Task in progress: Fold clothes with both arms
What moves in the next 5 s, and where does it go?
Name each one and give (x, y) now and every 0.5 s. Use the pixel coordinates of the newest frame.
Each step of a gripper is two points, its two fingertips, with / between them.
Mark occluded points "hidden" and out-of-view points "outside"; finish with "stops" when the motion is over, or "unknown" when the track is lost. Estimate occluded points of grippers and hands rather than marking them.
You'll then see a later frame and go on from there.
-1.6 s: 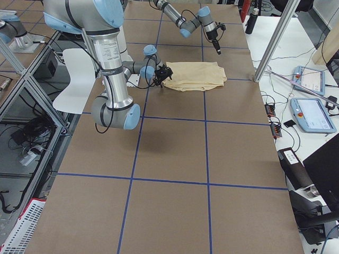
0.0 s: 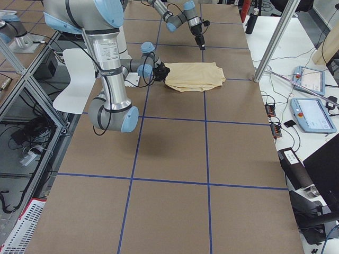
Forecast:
pale yellow shirt: (194, 76) (193, 76) (192, 77) (191, 77) (191, 77) (189, 76) (184, 74) (180, 72) (185, 72) (189, 72) (191, 72)
robot's left gripper: (205, 50)/(207, 51) (178, 57)/(181, 57) (163, 62)/(168, 63) (162, 64)/(165, 65) (161, 63)/(164, 64) (162, 64)/(164, 65) (162, 62)/(162, 62) (154, 47)/(154, 47) (174, 46)/(174, 46) (195, 51)/(196, 51) (209, 52)/(211, 52)
robot's right gripper: (166, 82)/(166, 82) (162, 82)/(162, 82) (162, 82)/(162, 82) (162, 82)/(162, 82) (162, 81)/(162, 82) (162, 82)/(162, 82) (162, 81)/(162, 81) (157, 73)/(157, 73) (178, 69)/(177, 69) (196, 73)/(196, 73) (218, 74)/(214, 78)

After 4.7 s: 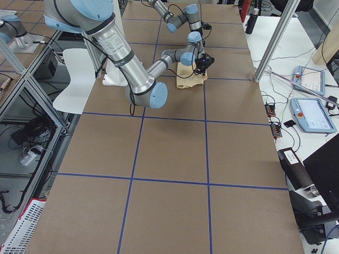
robot's left gripper: (201, 53)/(201, 53) (211, 49)/(215, 50) (215, 37)/(216, 40) (213, 14)/(210, 18) outside outside outside stops
robot's right gripper: (203, 74)/(203, 75) (223, 74)/(218, 80) (233, 88)/(227, 98) (237, 124)/(238, 139) (225, 156)/(230, 175) (201, 159)/(204, 178) (198, 158)/(200, 177) (199, 155)/(201, 174) (198, 156)/(200, 175) (198, 154)/(201, 172) (200, 148)/(203, 166)

